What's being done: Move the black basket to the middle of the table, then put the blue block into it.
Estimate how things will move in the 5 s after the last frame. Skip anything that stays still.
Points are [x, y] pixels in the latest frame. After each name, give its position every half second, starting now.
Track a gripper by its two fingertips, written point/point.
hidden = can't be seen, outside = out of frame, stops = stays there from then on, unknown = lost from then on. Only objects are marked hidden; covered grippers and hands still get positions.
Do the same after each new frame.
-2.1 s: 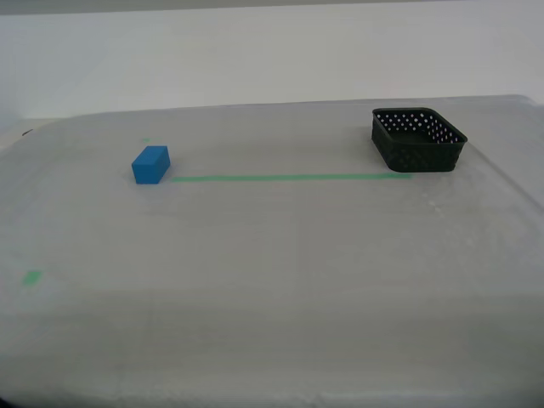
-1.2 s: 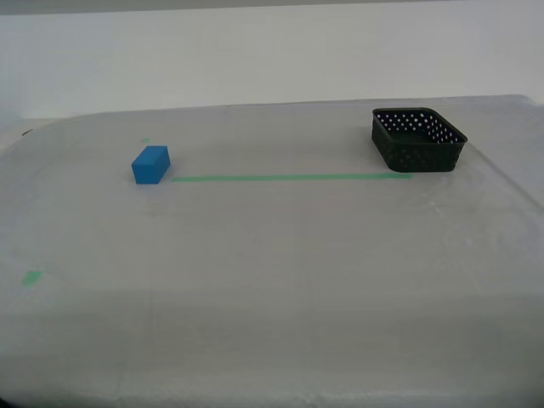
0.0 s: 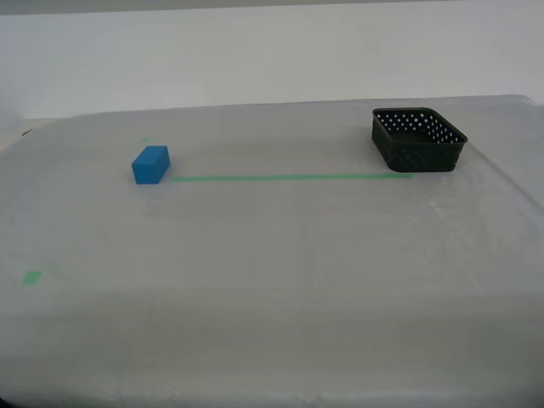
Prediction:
right gripper: outside outside outside outside [523, 3]/[527, 4] [515, 18]/[520, 19] [515, 18]/[519, 19] [509, 18]/[520, 18] [496, 11]/[531, 12] [482, 3]/[539, 4] [471, 18]/[528, 18]

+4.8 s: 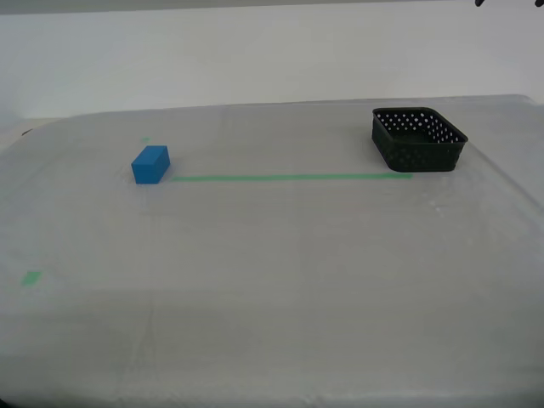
black perforated basket: [418, 140] [418, 140] [418, 140] [418, 140] [418, 140] [418, 140] [418, 140] [418, 140] [419, 139] [421, 131] [424, 123]
right gripper: [478, 6]/[537, 6] [459, 38]/[514, 38] [444, 72]/[493, 72] [429, 106]/[472, 105] [424, 124]/[465, 123] [425, 133]/[464, 131] [427, 141]/[464, 139] [435, 142]/[455, 140] [443, 139]/[448, 138] [446, 130]/[451, 130] [449, 122]/[454, 122]

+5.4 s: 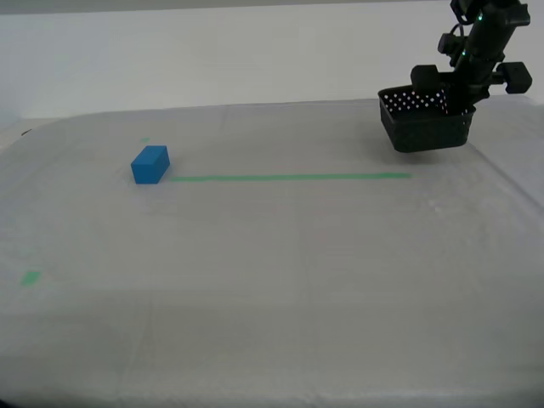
black perforated basket: [426, 117] [405, 95] [367, 88] [320, 92] [293, 107] [281, 127] [279, 139] [288, 150] [292, 153] [292, 157] [292, 160]
right gripper: [451, 115]/[456, 115] [434, 94]/[439, 94] [399, 87]/[403, 87] [355, 90]/[359, 90] [331, 103]/[335, 103] [320, 122]/[324, 122] [315, 137]/[320, 137] [322, 149]/[326, 149] [325, 153]/[329, 153] [324, 158]/[328, 158] [324, 162]/[328, 162]

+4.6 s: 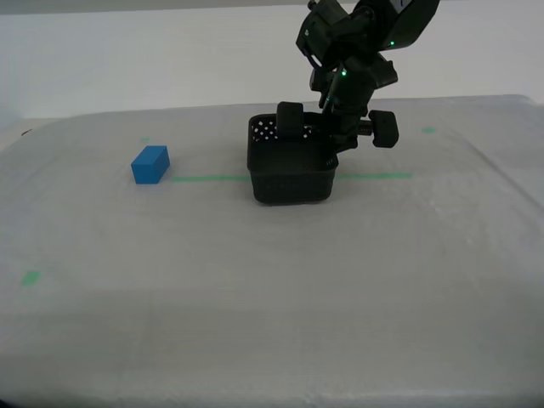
black perforated basket: [292, 158] [292, 161] [291, 169] stops
right gripper: [323, 160]/[327, 160] [324, 162]/[328, 162] [316, 162]/[334, 162] [310, 158]/[343, 158] [308, 143]/[350, 141] [307, 128]/[356, 123] [337, 93]/[388, 89] [391, 83]/[445, 81] [429, 92]/[486, 88] [442, 107]/[499, 104] [445, 111]/[501, 108]

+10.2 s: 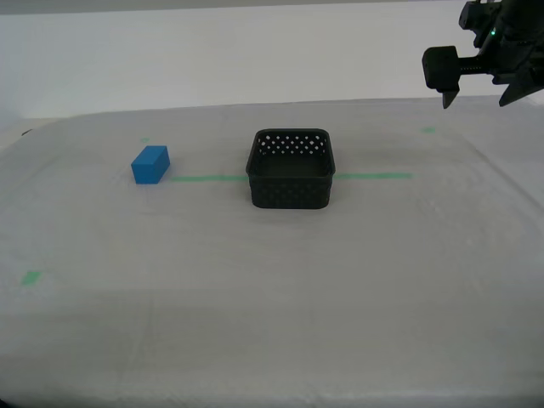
left gripper: outside outside outside outside outside [57, 5]/[115, 0] [64, 16]/[121, 10] [76, 34]/[131, 27] [81, 35]/[136, 27] [102, 64]/[152, 58] [110, 86]/[159, 80]

